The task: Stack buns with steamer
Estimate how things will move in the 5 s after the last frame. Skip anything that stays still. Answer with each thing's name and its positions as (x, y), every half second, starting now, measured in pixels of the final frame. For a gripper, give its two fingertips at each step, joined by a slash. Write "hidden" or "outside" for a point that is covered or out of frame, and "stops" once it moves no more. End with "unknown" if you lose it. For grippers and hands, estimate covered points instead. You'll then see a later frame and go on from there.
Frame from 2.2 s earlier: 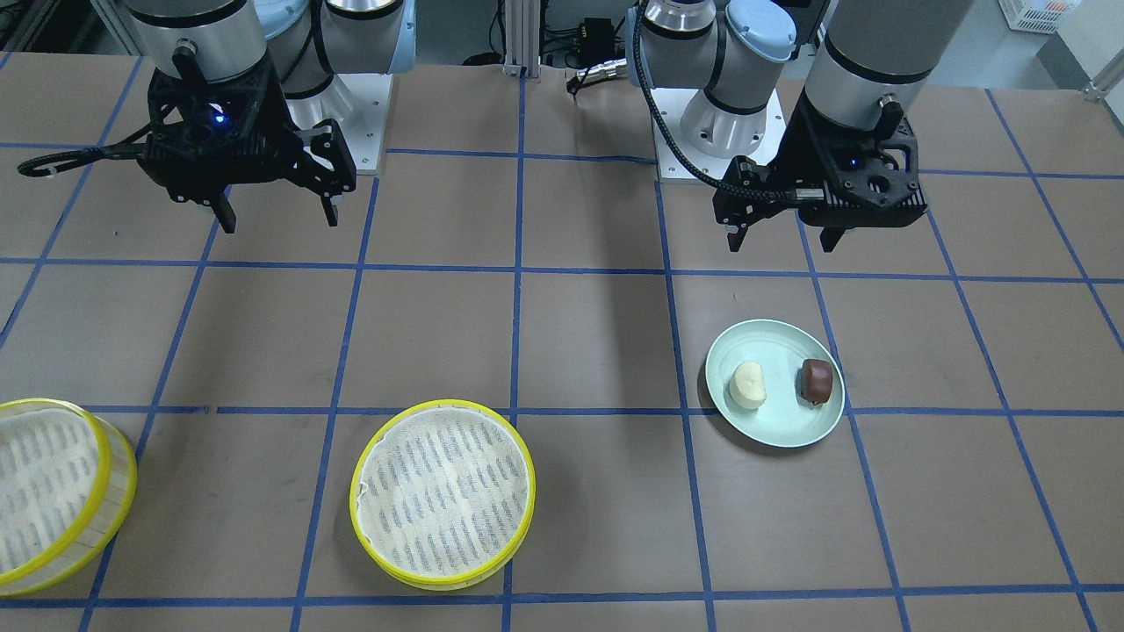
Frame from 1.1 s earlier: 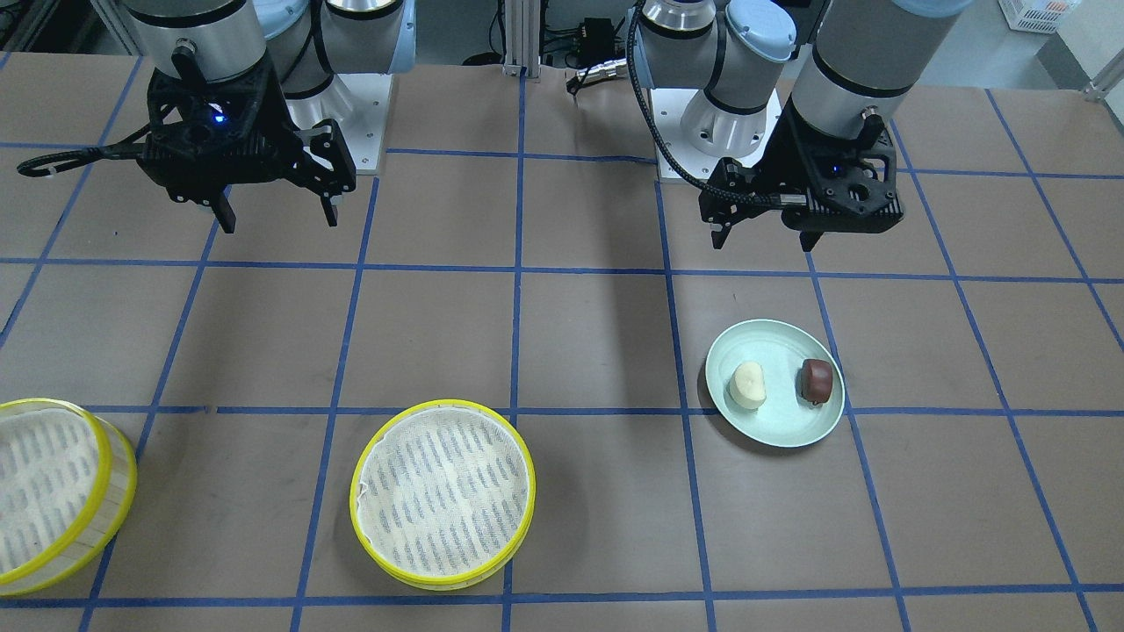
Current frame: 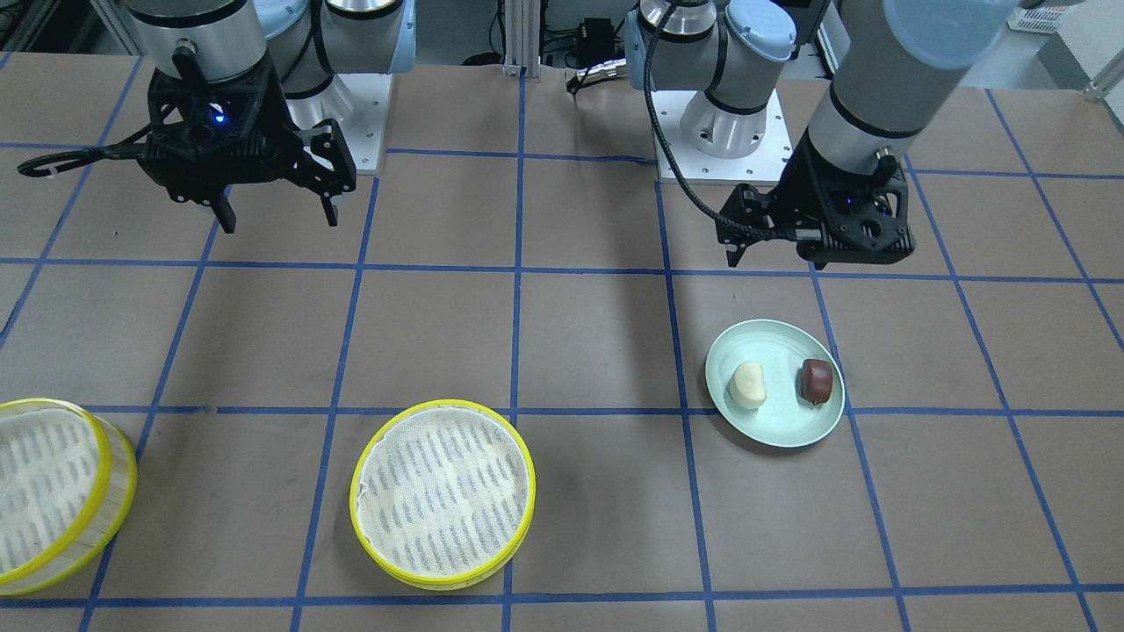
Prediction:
white bun: (748, 384) (748, 384) (748, 384) (748, 384) (748, 384) (742, 402) (729, 436) (643, 452) (545, 465) (508, 472) (508, 476)
yellow-rimmed steamer tray: (33, 497) (33, 497) (33, 497) (33, 497) (33, 497) (33, 497) (33, 497) (34, 491) (35, 484) (42, 471) (53, 454)
robot's left gripper: (812, 266)/(735, 264) (839, 337)/(768, 336) (813, 374)/(751, 369) (789, 383)/(732, 378) (773, 387)/(732, 383) (776, 404)/(766, 403) (748, 426)/(741, 428) (606, 453)/(601, 454) (516, 475)/(511, 476) (499, 473)/(492, 475) (515, 467)/(478, 476)
robot's right gripper: (332, 222)/(239, 229) (320, 226)/(227, 234) (271, 265)/(176, 272) (123, 356)/(26, 362) outside outside outside outside outside outside outside

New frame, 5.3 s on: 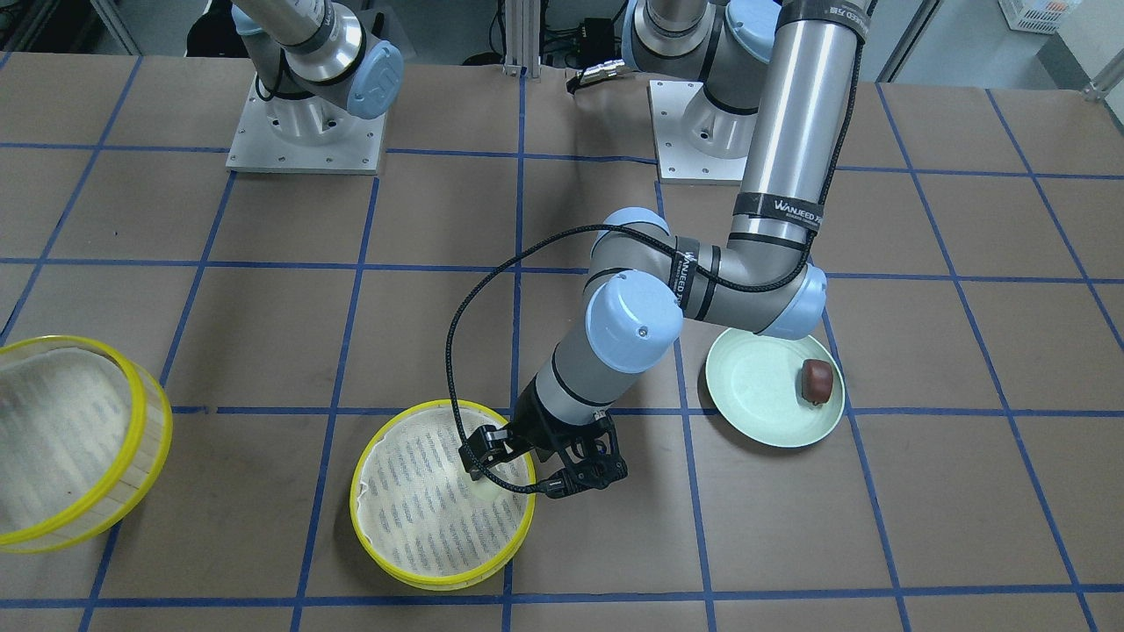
brown bun: (817, 381) (817, 381) hidden hidden hidden (817, 381) (816, 383) (814, 386) (816, 389) (821, 393) (796, 399)
yellow-rimmed steamer tray: (60, 444) (102, 446) (246, 456) (376, 466) (401, 471) (426, 476) (434, 479) stops
robot's left gripper: (535, 457)/(475, 473) (548, 452)/(485, 469) (677, 454)/(608, 468) (852, 428)/(777, 429) (896, 401)/(830, 392) (852, 384)/(793, 374) (834, 379)/(779, 369) (828, 381)/(785, 374) (831, 386)/(819, 384) (858, 385)/(848, 384) (797, 391)/(790, 392)
robot's right gripper: outside outside (131, 452)/(122, 451) (305, 449)/(297, 448) (345, 461)/(338, 461) (350, 465)/(342, 464) (351, 468)/(344, 468) (353, 468)/(345, 468) (363, 467)/(336, 466) (376, 459)/(311, 453) (362, 335)/(280, 329)

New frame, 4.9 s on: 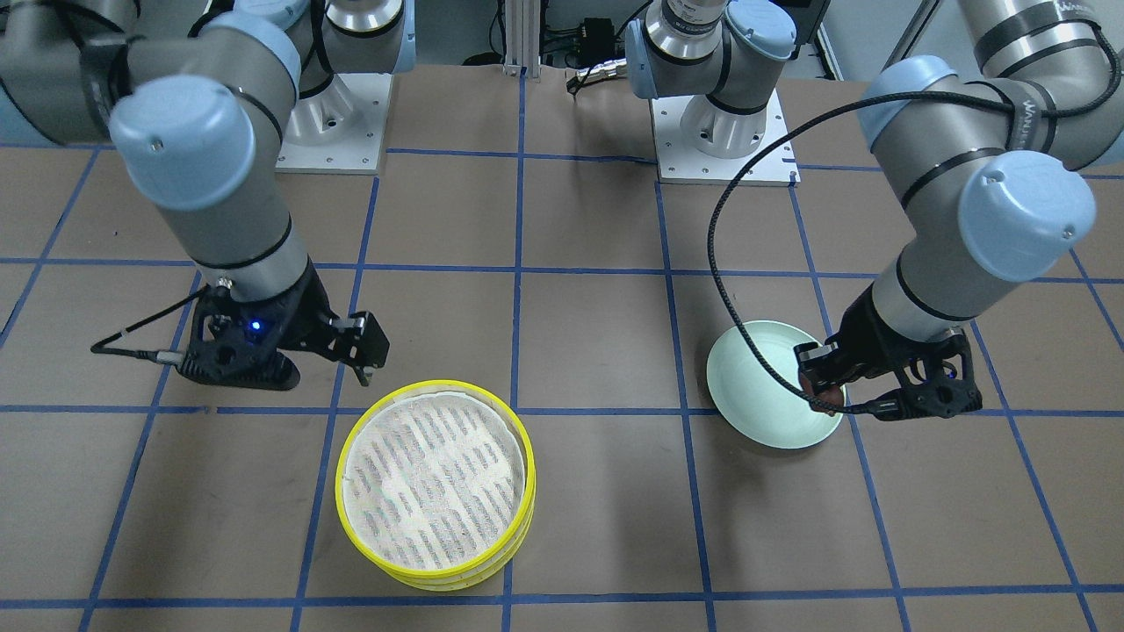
brown bun: (825, 395) (692, 412) (588, 428) (544, 443) (500, 458) (469, 471) (475, 481) stops
robot's left gripper: (821, 387)/(814, 387) (688, 417)/(681, 419) (575, 432)/(567, 434) (518, 458)/(511, 460) (505, 456)/(481, 463) (526, 445)/(462, 463) (568, 433)/(498, 451) (724, 389)/(648, 401) (834, 294)/(751, 303) (842, 246)/(758, 255) (833, 247)/(752, 256)
robot's right gripper: (367, 375)/(287, 370) (345, 215)/(259, 208) (326, 173)/(234, 166) (324, 181)/(232, 173) (325, 181)/(232, 174) (325, 181)/(233, 173) (325, 181)/(233, 173) (326, 182)/(233, 175) (325, 208)/(231, 202) (323, 225)/(228, 218) (324, 232)/(229, 228)

